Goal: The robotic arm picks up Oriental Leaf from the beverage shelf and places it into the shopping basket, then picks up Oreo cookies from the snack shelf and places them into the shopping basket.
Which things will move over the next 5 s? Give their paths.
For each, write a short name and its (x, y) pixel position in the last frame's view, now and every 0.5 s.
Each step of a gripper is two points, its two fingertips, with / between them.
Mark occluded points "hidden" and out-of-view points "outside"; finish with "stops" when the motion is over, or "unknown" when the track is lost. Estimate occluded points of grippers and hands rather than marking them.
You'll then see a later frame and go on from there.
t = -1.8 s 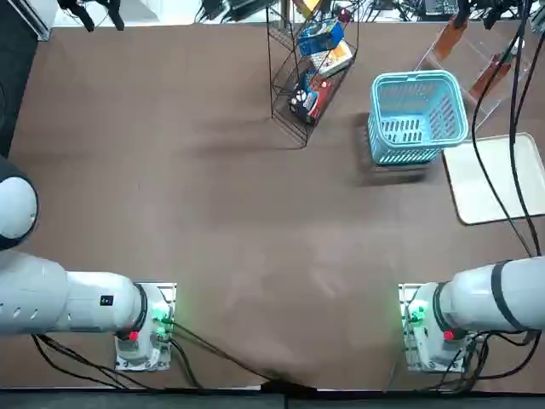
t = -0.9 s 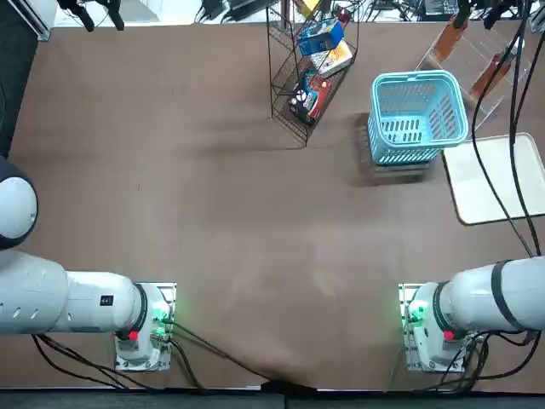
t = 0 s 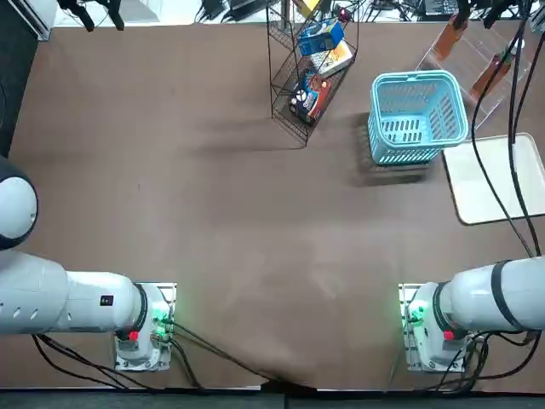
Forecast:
right gripper: (456, 27)/(487, 28) (464, 31)/(493, 26) (497, 36)/(525, 25) (527, 49)/(543, 32) (528, 40)/(542, 29) (517, 40)/(532, 32) (511, 49)/(523, 41) (508, 57)/(518, 47) (503, 62)/(513, 50) (500, 66)/(509, 53) (499, 66)/(507, 54)

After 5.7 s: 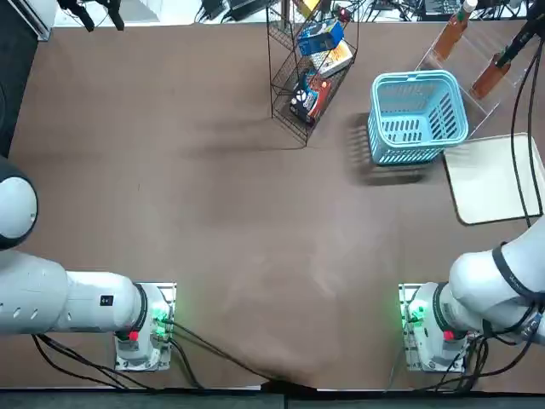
amber tea bottle with white cap: (495, 72) (501, 62) (513, 49) (494, 51) (469, 65) (452, 78) (438, 97) (427, 114) (422, 120) stops
right gripper: (498, 66)/(504, 55) (505, 56)/(511, 47) (520, 38)/(525, 30) (499, 35)/(512, 28) (473, 46)/(487, 42) (452, 64)/(467, 60) (436, 88)/(450, 86) (425, 105)/(439, 106) (421, 108)/(438, 109) (427, 93)/(451, 94) (441, 67)/(468, 68)

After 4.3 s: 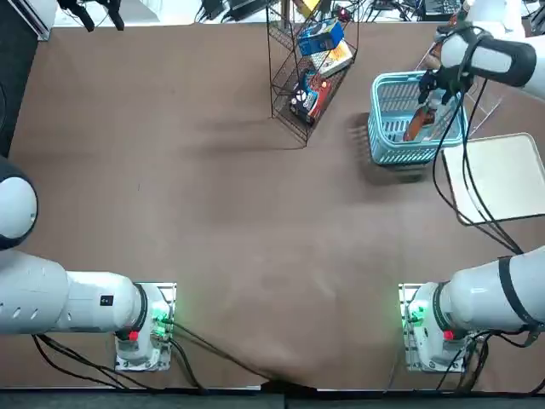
right gripper: (421, 103)/(444, 104) (439, 72)/(465, 73) (447, 58)/(475, 57) (436, 53)/(465, 48) (406, 43)/(429, 32) (390, 35)/(406, 18) (376, 39)/(389, 19) (362, 44)/(373, 22) (349, 51)/(360, 29) (342, 54)/(353, 33) (341, 50)/(352, 29)

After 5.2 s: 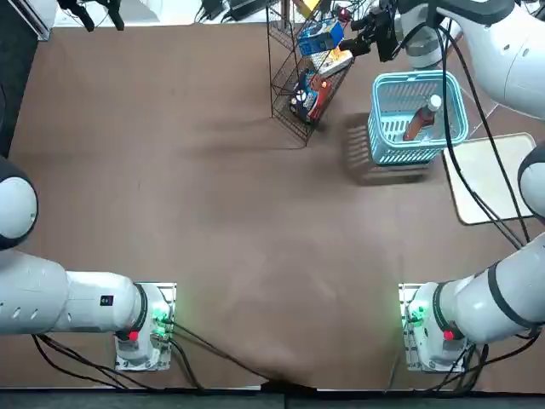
blue Oreo cookie box: (321, 37) (321, 37) (321, 37) (321, 37) (321, 37) (321, 37) (321, 36) (321, 35) (321, 34) (323, 28) (325, 22)
right gripper: (340, 48)/(351, 26) (338, 47)/(350, 26) (334, 44)/(344, 20) (330, 42)/(339, 18) (327, 42)/(336, 17) (324, 42)/(333, 18) (324, 41)/(333, 19) (325, 41)/(332, 20) (326, 40)/(332, 19) (328, 33)/(335, 13) (329, 27)/(337, 7)

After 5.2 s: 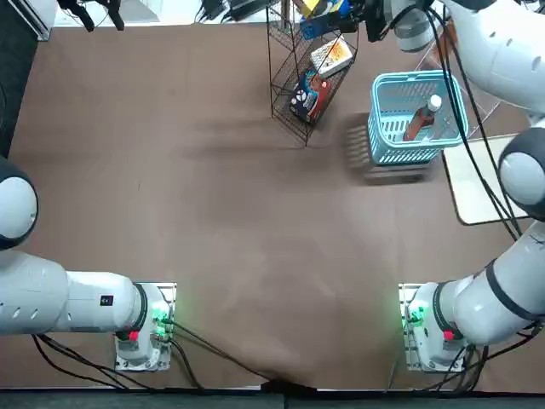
blue Oreo cookie box: (326, 19) (340, 25) (356, 28) (374, 30) (396, 36) (419, 47) (430, 62) (428, 77) (421, 89) (409, 97) (400, 110)
right gripper: (330, 24)/(338, 3) (344, 32)/(351, 10) (362, 36)/(368, 12) (382, 38)/(388, 13) (406, 40)/(410, 16) (427, 43)/(432, 26) (431, 51)/(444, 42) (424, 63)/(442, 58) (416, 74)/(435, 70) (403, 85)/(422, 81) (394, 99)/(413, 98)

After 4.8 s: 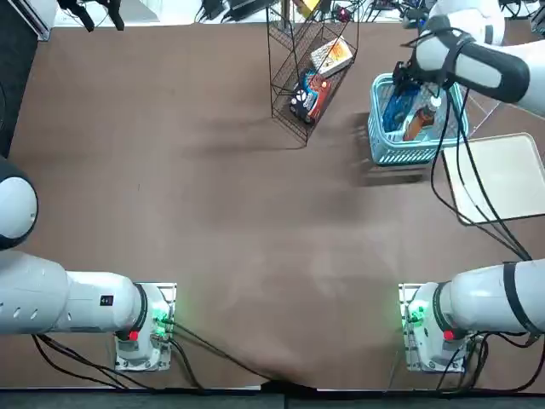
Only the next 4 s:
blue Oreo cookie box: (401, 106) (397, 118) (395, 124) stops
right gripper: (396, 94)/(415, 92) (389, 109)/(409, 109) (386, 114)/(408, 114) (391, 102)/(414, 101) (397, 86)/(422, 85) (420, 68)/(447, 67) (443, 51)/(473, 49) (462, 39)/(492, 36) (467, 38)/(498, 36)

